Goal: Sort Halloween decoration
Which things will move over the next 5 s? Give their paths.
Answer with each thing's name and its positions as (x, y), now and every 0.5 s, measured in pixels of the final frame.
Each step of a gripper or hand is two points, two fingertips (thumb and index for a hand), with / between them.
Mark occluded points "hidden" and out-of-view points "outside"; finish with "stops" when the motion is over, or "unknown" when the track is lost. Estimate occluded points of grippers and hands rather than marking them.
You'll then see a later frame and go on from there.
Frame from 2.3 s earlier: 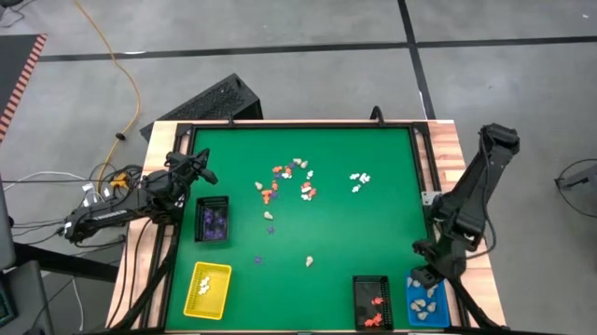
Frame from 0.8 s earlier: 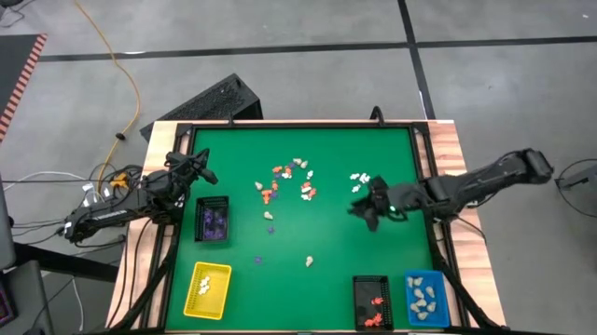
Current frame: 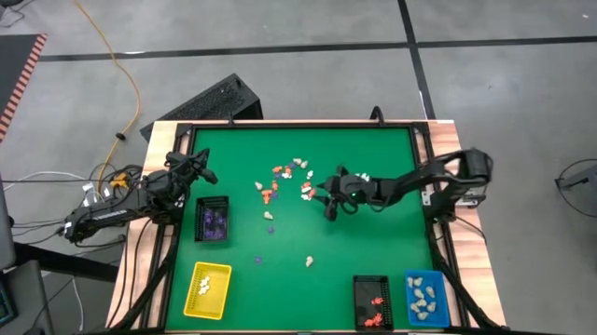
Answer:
orange pumpkin decoration: (312, 193) (311, 193) (312, 192) (313, 190) (319, 200) (328, 221) (338, 242) (367, 282) (373, 284) (369, 289) hidden
robot's right gripper: (313, 196)/(316, 185) (306, 197)/(310, 186) (311, 198)/(315, 189) (316, 199)/(319, 192) (316, 195)/(317, 193) (321, 199)/(322, 197) (337, 250)/(337, 248) (371, 296)/(372, 295) (376, 290)/(377, 289) (371, 298)/(372, 296) (376, 300)/(378, 295)

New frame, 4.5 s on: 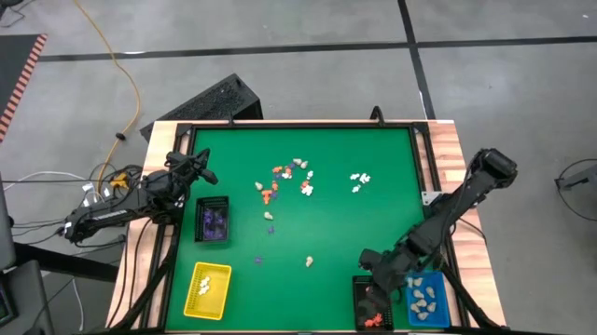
orange pumpkin decoration: (369, 289) hidden hidden (377, 308) stops
robot's right gripper: (371, 298)/(372, 296) (376, 300)/(378, 295) (365, 301)/(369, 290) (319, 261)/(318, 249) (310, 268)/(305, 257) (308, 268)/(303, 258) (310, 272)/(305, 262) (309, 267)/(307, 263) (308, 264)/(308, 263) (306, 262)/(306, 262) (340, 271)/(340, 270)

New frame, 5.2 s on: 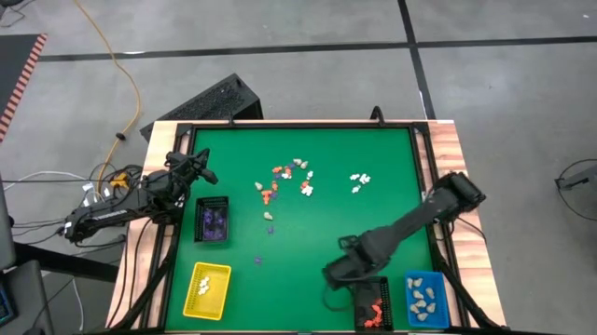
beige skull decoration: (298, 161) (298, 161) (298, 161) (298, 161) (298, 161) (298, 161) (298, 161) (298, 161) (298, 161) (298, 161) (285, 159)
robot's right gripper: (354, 280)/(354, 279) (405, 292)/(405, 291) (424, 308)/(424, 308) (425, 310)/(425, 310) (431, 305)/(433, 300) (385, 280)/(389, 272) (339, 201)/(344, 192) (308, 171)/(315, 159) (298, 168)/(304, 157) stops

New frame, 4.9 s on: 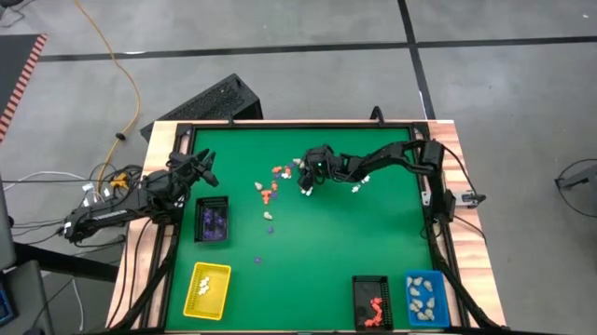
beige skull decoration: (303, 165) (301, 163) (301, 165) (280, 178) (252, 209) (306, 245) hidden hidden hidden hidden hidden
beige skull decoration: (298, 161) (251, 152) (203, 140) (203, 140) (203, 140) (203, 140) (203, 140) (203, 140) (203, 140) (203, 140) hidden
purple spider decoration: (292, 166) (279, 162) stops
robot's left gripper: (210, 149)/(215, 152) (210, 149)/(215, 152) (210, 149)/(215, 152) (211, 150)/(216, 153) (214, 152)/(218, 155) (218, 155)/(222, 159) (218, 155)/(222, 159) (223, 160)/(226, 164) (228, 164)/(232, 167) (227, 149)/(232, 153) (211, 133)/(214, 135)
robot's right gripper: (299, 169)/(307, 160) (302, 168)/(306, 164) (300, 171)/(303, 167) (279, 184)/(281, 179) (254, 213)/(254, 206) (303, 253)/(303, 247) (383, 276)/(386, 271) (424, 305)/(429, 300) (427, 313)/(436, 304) (427, 304)/(437, 294) (411, 292)/(420, 283)

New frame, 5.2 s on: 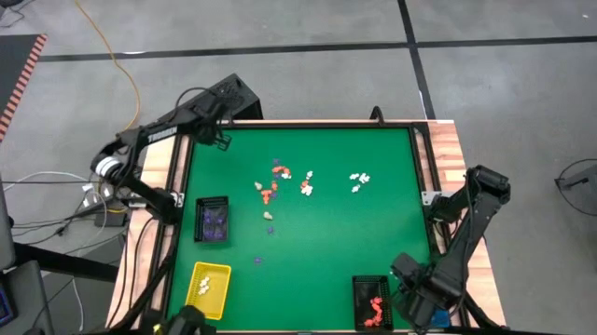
human hand: outside outside (207, 318)/(193, 315) (197, 322)/(184, 316) (188, 326)/(174, 319) (182, 329)/(169, 320) (177, 325)/(164, 316) (171, 321)/(158, 311) (170, 320)/(159, 311) (173, 327)/(161, 320) (179, 329)/(166, 321)
robot's left gripper: (208, 138)/(209, 138) (211, 128)/(211, 128) (220, 105)/(220, 105) (195, 111)/(195, 111) (197, 123)/(197, 123) (193, 122)/(193, 122) (201, 135)/(201, 135) (198, 136)/(198, 136) (194, 138)/(194, 138) (203, 149)/(203, 149) (201, 134)/(201, 134)
robot's right gripper: (409, 289)/(418, 280) (398, 281)/(406, 271) (395, 278)/(402, 268) (394, 278)/(401, 267) (394, 278)/(401, 267) (394, 276)/(401, 266) (392, 274)/(399, 263) stops

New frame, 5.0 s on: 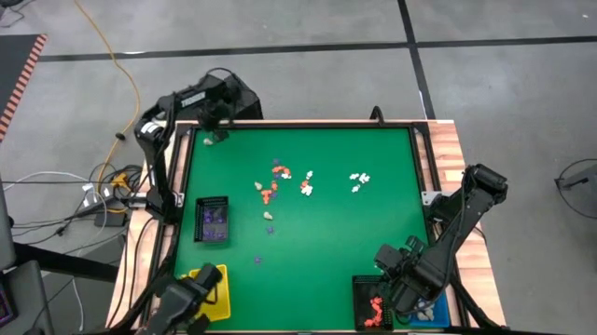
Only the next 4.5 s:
human hand: (179, 329)/(166, 321) (177, 326)/(165, 319) (176, 323)/(163, 316) (175, 322)/(163, 315) (176, 323)/(164, 316) (175, 323)/(164, 316) (184, 322)/(172, 317) (197, 320)/(183, 318) outside (205, 323)/(190, 324)
robot's left gripper: (201, 134)/(201, 134) (200, 132)/(200, 132) (202, 130)/(202, 130) (201, 130)/(201, 130) (201, 130)/(201, 130) (206, 131)/(206, 131) (213, 132)/(213, 132) (222, 106)/(222, 106) (217, 124)/(217, 124) (196, 115)/(196, 115)

